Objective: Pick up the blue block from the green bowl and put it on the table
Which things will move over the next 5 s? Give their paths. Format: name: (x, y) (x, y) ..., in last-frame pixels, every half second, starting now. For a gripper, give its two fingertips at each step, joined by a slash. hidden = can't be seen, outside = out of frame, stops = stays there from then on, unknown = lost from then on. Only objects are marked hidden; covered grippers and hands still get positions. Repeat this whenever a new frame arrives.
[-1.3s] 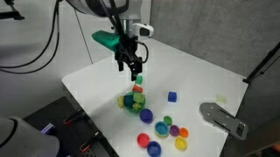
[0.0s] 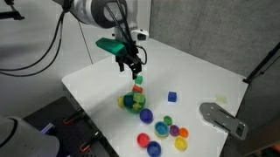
dark blue block: (128, 101) (128, 101) (128, 101) (128, 101) (128, 101) (127, 100) (127, 95) (125, 86) (123, 89) (125, 85) (126, 82)
gripper: (134, 79)/(123, 72) (134, 84)/(124, 75) (133, 93)/(125, 84) (131, 100)/(125, 91) (132, 102)/(127, 93) (131, 103)/(128, 96) (132, 98)/(129, 92) (129, 87)/(126, 81) (125, 83)/(120, 76) (128, 80)/(121, 74) (133, 74)/(124, 68)

